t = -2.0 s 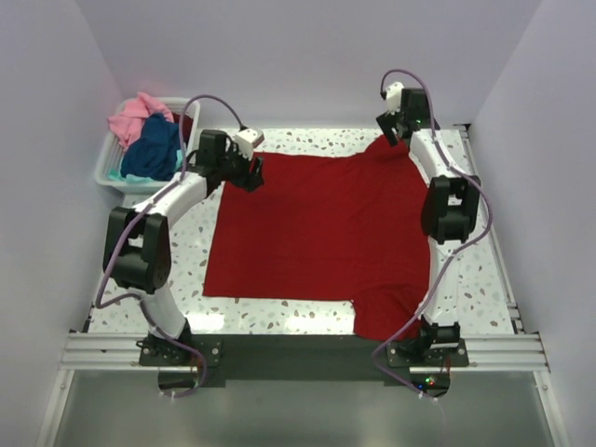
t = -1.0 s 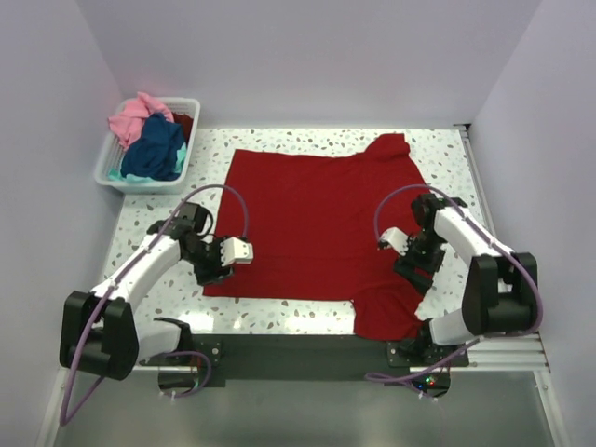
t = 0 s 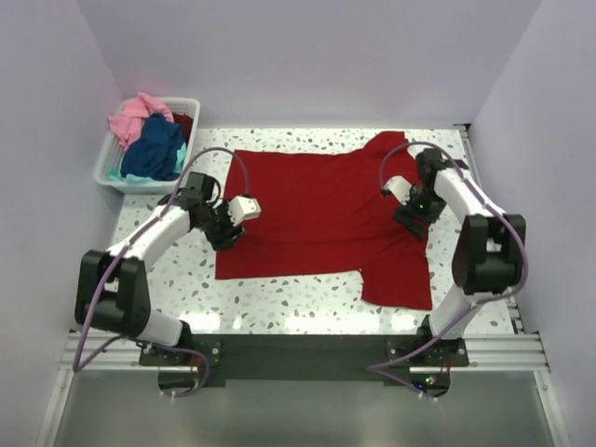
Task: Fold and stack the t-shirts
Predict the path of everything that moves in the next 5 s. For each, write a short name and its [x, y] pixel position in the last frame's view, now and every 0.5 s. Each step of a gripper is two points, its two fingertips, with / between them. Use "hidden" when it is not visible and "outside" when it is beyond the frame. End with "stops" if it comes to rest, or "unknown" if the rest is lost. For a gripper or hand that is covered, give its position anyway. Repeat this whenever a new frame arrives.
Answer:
robot's left gripper: [228, 232]/[234, 246] [225, 250]/[229, 265] [224, 256]/[228, 271] [228, 269]/[229, 283] [224, 280]/[224, 280] [221, 278]/[221, 287] [225, 287]/[223, 299] [225, 290]/[225, 290] [217, 282]/[217, 282] [221, 256]/[221, 256] [227, 232]/[227, 232]
robot's right gripper: [418, 239]/[429, 222] [419, 279]/[425, 265] [420, 278]/[422, 271] [422, 275]/[422, 275] [424, 272]/[424, 272] [432, 279]/[432, 279] [431, 280]/[431, 280] [430, 281]/[430, 281] [436, 280]/[436, 280] [435, 250]/[435, 250] [429, 224]/[429, 224]

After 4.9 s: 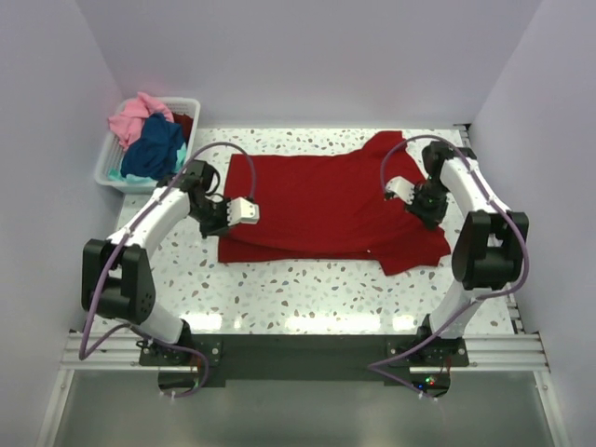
robot's left gripper: [226, 235]/[226, 235] [229, 224]/[229, 224] [229, 218]/[229, 218] [229, 215]/[229, 215] [228, 218]/[228, 218] [225, 223]/[225, 223] [211, 210]/[220, 222] [214, 243]/[226, 252] [212, 242]/[224, 249] [219, 243]/[226, 247] [224, 245]/[224, 246]
robot's right gripper: [430, 229]/[430, 229] [425, 215]/[425, 215] [422, 215]/[422, 215] [421, 212]/[421, 212] [420, 213]/[420, 213] [417, 212]/[418, 211] [435, 205]/[445, 198] [429, 246]/[439, 244] [432, 239]/[441, 236] [428, 247]/[435, 246] [429, 248]/[431, 248]

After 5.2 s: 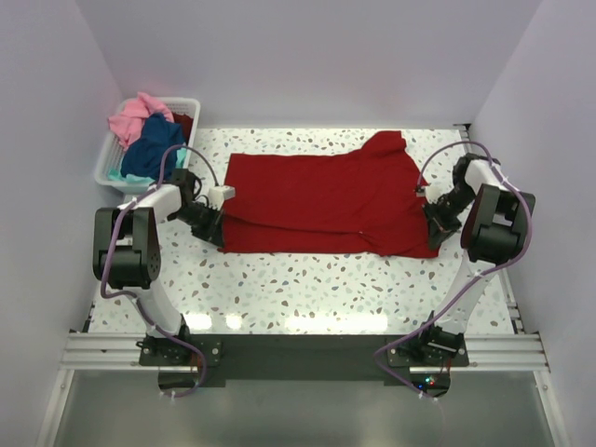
robot's left gripper: [224, 246]/[224, 246] [222, 244]/[223, 245] [215, 242]/[223, 246] [221, 246]/[223, 246] [218, 247]/[218, 247] [215, 257]/[218, 258] [260, 207]/[264, 219] [370, 241]/[365, 256] [396, 253]/[389, 267] [392, 254]/[387, 266] [390, 257]/[388, 260]
robot's right gripper: [430, 248]/[430, 248] [427, 248]/[434, 247] [425, 249]/[435, 248] [429, 250]/[432, 250] [434, 251]/[434, 251] [433, 257]/[436, 256] [428, 224]/[440, 222] [425, 232]/[433, 232] [425, 235]/[433, 235] [427, 240]/[434, 240] [429, 242]/[437, 242]

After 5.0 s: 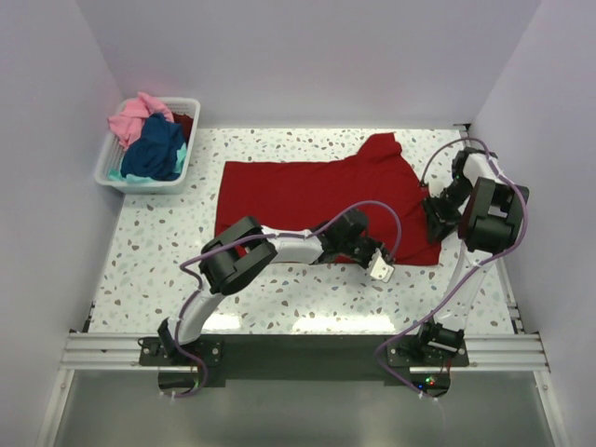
red t-shirt: [331, 210] [331, 210] [331, 210] [331, 210] [331, 210] [331, 210] [329, 213] [322, 230] stops
robot's left gripper: [390, 257]/[388, 260] [389, 255]/[389, 255] [379, 212]/[379, 212] [374, 205]/[374, 206] [342, 180]/[348, 191] [254, 217]/[262, 230] [230, 253]/[237, 265] [223, 270]/[229, 284] [219, 176]/[234, 188] [219, 181]/[234, 190] [220, 174]/[235, 183]
robot's right gripper: [429, 242]/[437, 242] [431, 233]/[431, 233] [424, 212]/[424, 212] [414, 206]/[414, 206] [404, 190]/[412, 192] [403, 231]/[412, 227] [417, 257]/[424, 252] [417, 252]/[427, 245] [397, 184]/[407, 181] [402, 186]/[407, 184] [405, 178]/[415, 175]

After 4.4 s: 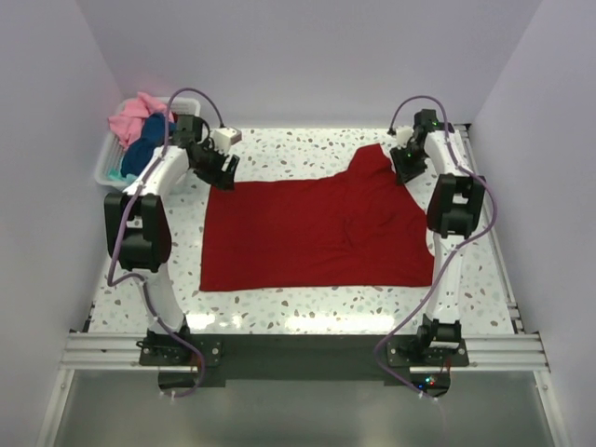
robot's left gripper: [218, 179]/[233, 188] [220, 177]/[234, 186] [220, 172]/[235, 181] [219, 172]/[235, 180] [222, 163]/[232, 172] [225, 166]/[231, 175] [221, 170]/[227, 179] [228, 176]/[229, 178] [225, 177]/[225, 177] [222, 173]/[222, 173] [215, 178]/[215, 178]
robot's right gripper: [399, 184]/[405, 182] [407, 185]/[417, 182] [393, 175]/[403, 173] [392, 171]/[396, 170] [391, 171]/[391, 171] [390, 172]/[390, 172] [391, 172]/[391, 172] [391, 172]/[391, 172] [391, 169]/[391, 169] [394, 159]/[394, 159] [403, 166]/[403, 166]

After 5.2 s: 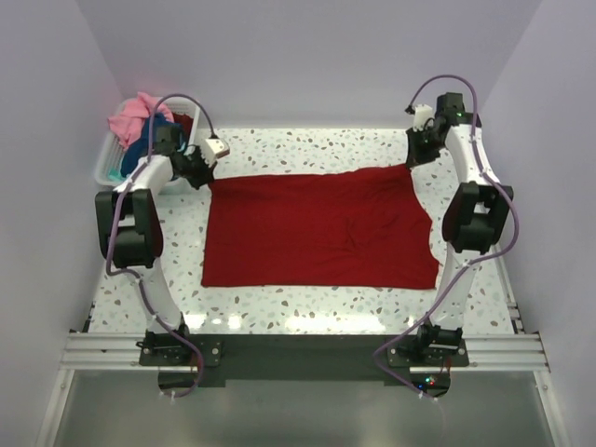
red t-shirt: [321, 230] [320, 236] [320, 242] [320, 247] stops
robot's left gripper: [214, 180]/[214, 180] [207, 185]/[207, 185] [207, 200]/[207, 200] [206, 216]/[206, 216] [208, 223]/[208, 223] [206, 220]/[206, 220] [207, 232]/[207, 232] [209, 236]/[209, 236] [240, 198]/[242, 209] [338, 183]/[344, 192] [353, 199]/[361, 206]
robot's right gripper: [407, 166]/[407, 166] [413, 180]/[413, 180] [414, 199]/[414, 199] [412, 221]/[412, 221] [412, 230]/[412, 230] [416, 215]/[416, 215] [417, 226]/[417, 226] [417, 231]/[417, 231] [421, 239]/[429, 234] [415, 215]/[422, 214] [412, 215]/[419, 216]

